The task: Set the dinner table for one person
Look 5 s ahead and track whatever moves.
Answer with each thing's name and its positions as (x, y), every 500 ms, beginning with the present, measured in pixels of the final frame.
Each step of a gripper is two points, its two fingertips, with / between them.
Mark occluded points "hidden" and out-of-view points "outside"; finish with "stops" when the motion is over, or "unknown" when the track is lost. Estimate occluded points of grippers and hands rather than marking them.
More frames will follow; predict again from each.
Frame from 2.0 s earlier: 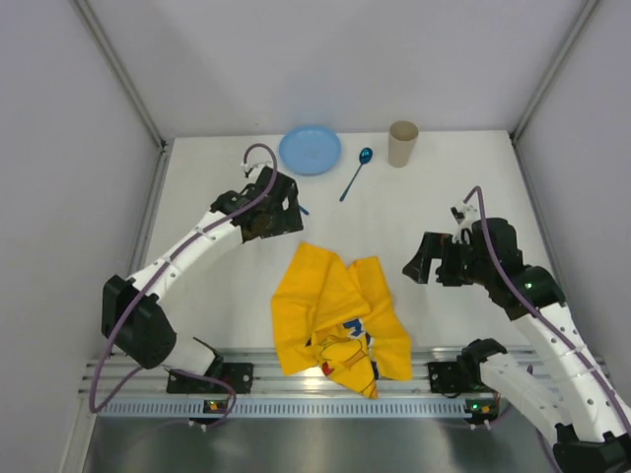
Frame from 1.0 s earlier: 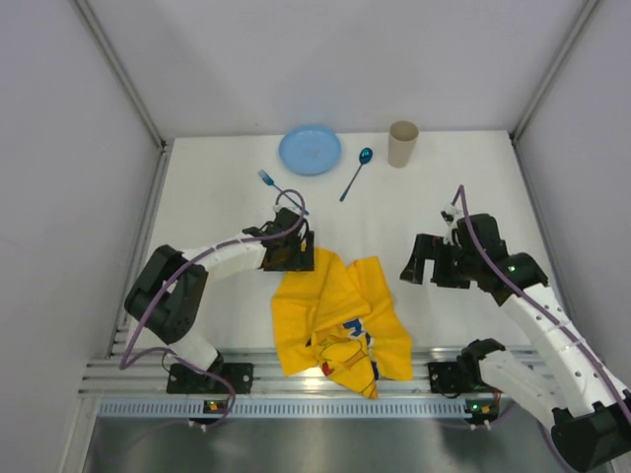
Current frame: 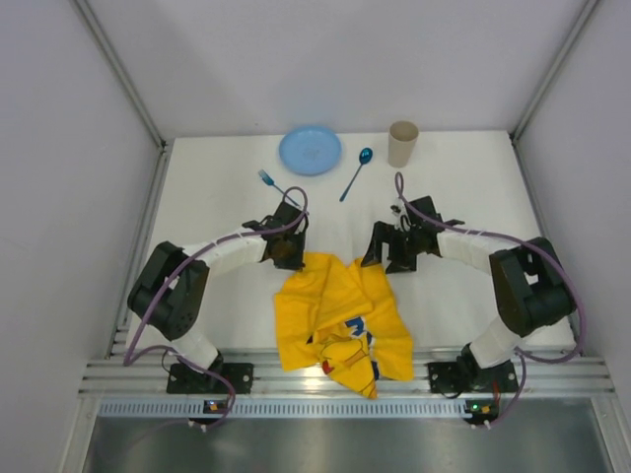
yellow Pikachu placemat: (341, 318) (340, 319) (346, 300) (348, 273) (349, 269) (349, 269) (350, 270) (352, 271) (348, 270) (344, 269) (342, 268)
robot's left gripper: (301, 269)/(301, 269) (297, 273)/(297, 273) (270, 251)/(270, 251) (258, 225)/(258, 225) (243, 207)/(273, 209) (239, 231)/(271, 224) (269, 303)/(293, 295) (287, 303)/(287, 303) (269, 287)/(269, 287) (246, 281)/(249, 280) (229, 280)/(263, 271)
robot's right gripper: (362, 265)/(386, 271) (366, 271)/(366, 271) (406, 247)/(406, 247) (420, 221)/(420, 221) (409, 216)/(440, 220) (413, 226)/(447, 234) (415, 262)/(449, 270) (409, 279)/(442, 287) (404, 281)/(435, 291) (405, 278)/(436, 288) (405, 275)/(436, 285)

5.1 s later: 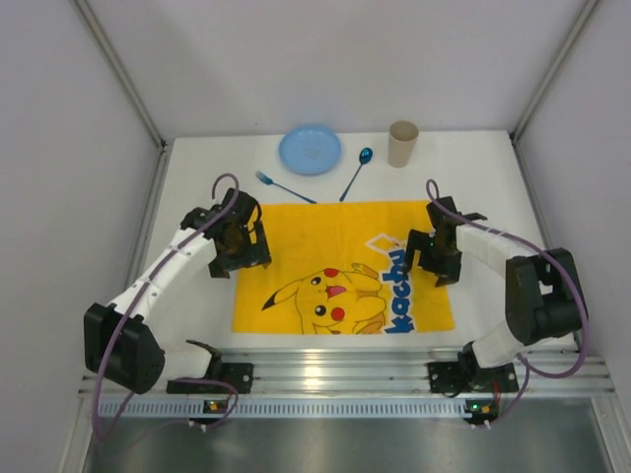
blue fork: (285, 188) (285, 188) (285, 188) (285, 188) (285, 188) (274, 182) (257, 180) (239, 185) (225, 195) (245, 220) (275, 272)
robot's left gripper: (230, 275)/(264, 266) (255, 214)/(284, 200) (277, 192)/(298, 177) (275, 201)/(294, 189) (278, 191)/(289, 186) (272, 189)/(276, 188) (262, 186)/(262, 186) (240, 192)/(240, 192) (218, 185)/(218, 185) (257, 204)/(257, 204) (274, 274)/(274, 274)
robot's right gripper: (405, 274)/(436, 283) (408, 225)/(440, 235) (427, 248)/(463, 259) (429, 252)/(465, 262) (428, 254)/(464, 263) (424, 255)/(460, 263) (421, 254)/(457, 262) (417, 256)/(452, 264) (414, 256)/(448, 264) (413, 258)/(447, 265) (417, 269)/(451, 277)

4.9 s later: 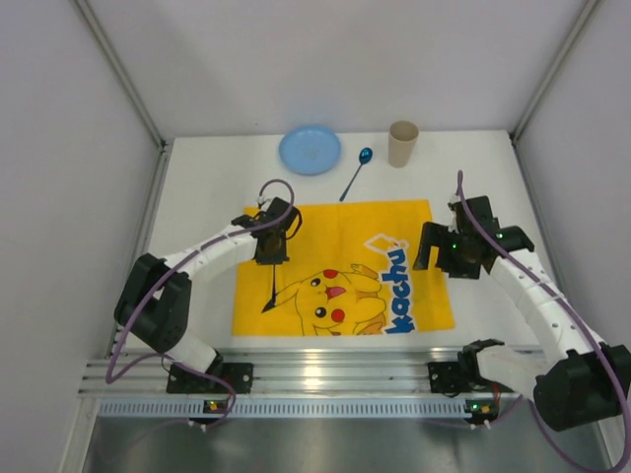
blue spoon: (357, 172) (357, 172) (357, 172) (357, 172) (357, 172) (357, 172) (357, 172) (379, 182) (386, 186) stops
beige cup: (402, 144) (402, 144) (402, 144) (402, 144) (405, 142) (406, 140) (406, 140) (413, 139) (419, 138) stops
robot's left gripper: (275, 262)/(275, 262) (277, 272)/(277, 272) (267, 268)/(283, 268) (269, 240)/(298, 239) (269, 236)/(302, 235) (270, 225)/(302, 224) (272, 212)/(303, 212) (272, 212)/(303, 212) (277, 216)/(307, 216) stops
robot's right gripper: (416, 266)/(450, 273) (418, 270)/(452, 278) (415, 264)/(449, 272) (369, 172)/(400, 180) (343, 178)/(369, 189) (328, 153)/(350, 167) (331, 158)/(352, 171) (350, 168)/(375, 178) (358, 166)/(384, 176) (375, 157)/(403, 168) (376, 178)/(403, 188)

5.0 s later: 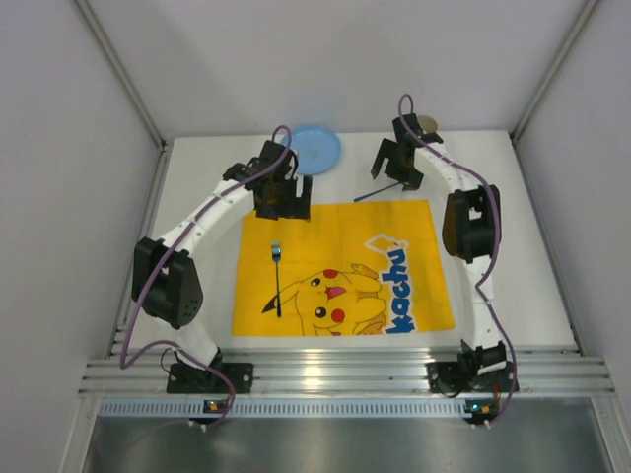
blue spoon: (387, 186) (387, 186) (388, 185) (395, 181) (401, 176) (396, 167) (393, 151) (408, 185) (399, 246) (410, 271) (412, 276)
robot's left gripper: (278, 218)/(308, 219) (271, 216)/(301, 216) (269, 218)/(299, 216) (265, 216)/(294, 214) (266, 217)/(294, 214) (266, 217)/(295, 214) (266, 216)/(294, 213) (267, 218)/(295, 214) (271, 212)/(299, 207) (276, 197)/(302, 190) (271, 202)/(296, 192)
robot's right gripper: (376, 178)/(403, 188) (377, 175)/(401, 185) (393, 181)/(410, 185) (404, 182)/(406, 183) (405, 182)/(405, 182) (395, 168)/(395, 168) (398, 141)/(398, 141) (412, 162)/(412, 162) (397, 232)/(397, 232) (408, 257)/(409, 257) (398, 252)/(424, 251)

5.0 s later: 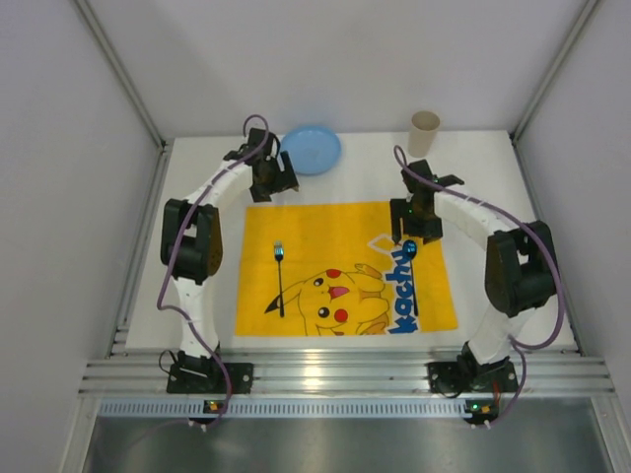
blue plate: (310, 150) (314, 151) (318, 153) (334, 177) (347, 209) (348, 235) (348, 259) (346, 265) (343, 271) stops
beige cup: (423, 134) (423, 134) (423, 134) (423, 134) (423, 134) (424, 136) (425, 137) (420, 130) (415, 123) (403, 158) (398, 223)
robot's left gripper: (271, 199)/(296, 189) (278, 174)/(298, 161) (291, 165)/(291, 165) (294, 183)/(294, 183) (312, 227)/(312, 227) (307, 242)/(307, 242) (316, 250)/(317, 250) (309, 261)/(314, 262) (297, 260)/(312, 262) (278, 247)/(308, 248) (268, 241)/(299, 240)
robot's right gripper: (397, 243)/(423, 242) (400, 226)/(426, 226) (406, 234)/(433, 235) (439, 142)/(466, 153) (426, 131)/(445, 146) (431, 123)/(446, 138) (438, 138)/(440, 140) (439, 139)/(440, 140) (446, 110)/(447, 111) (404, 178)/(406, 179) (414, 215)/(416, 215)

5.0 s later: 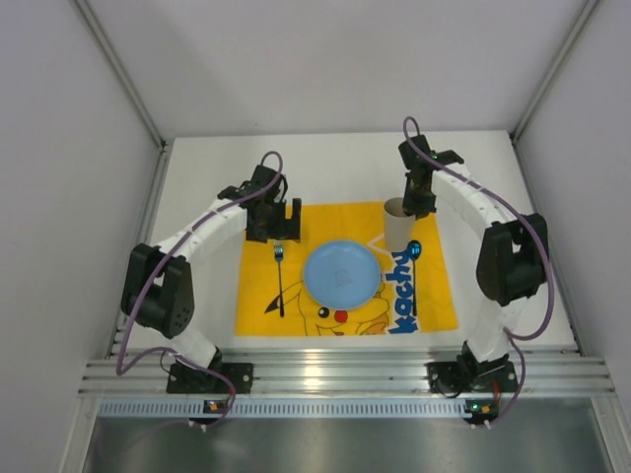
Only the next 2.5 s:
beige cup: (398, 224) (397, 214) stops
robot's left gripper: (268, 241)/(299, 240) (267, 240)/(298, 239) (267, 240)/(297, 240) (266, 242)/(296, 241) (265, 245)/(295, 244) (255, 241)/(289, 239)
robot's right gripper: (413, 216)/(415, 217) (413, 201)/(416, 201) (403, 205)/(412, 206) (392, 196)/(425, 200) (409, 159)/(449, 161) (420, 272)/(449, 269)

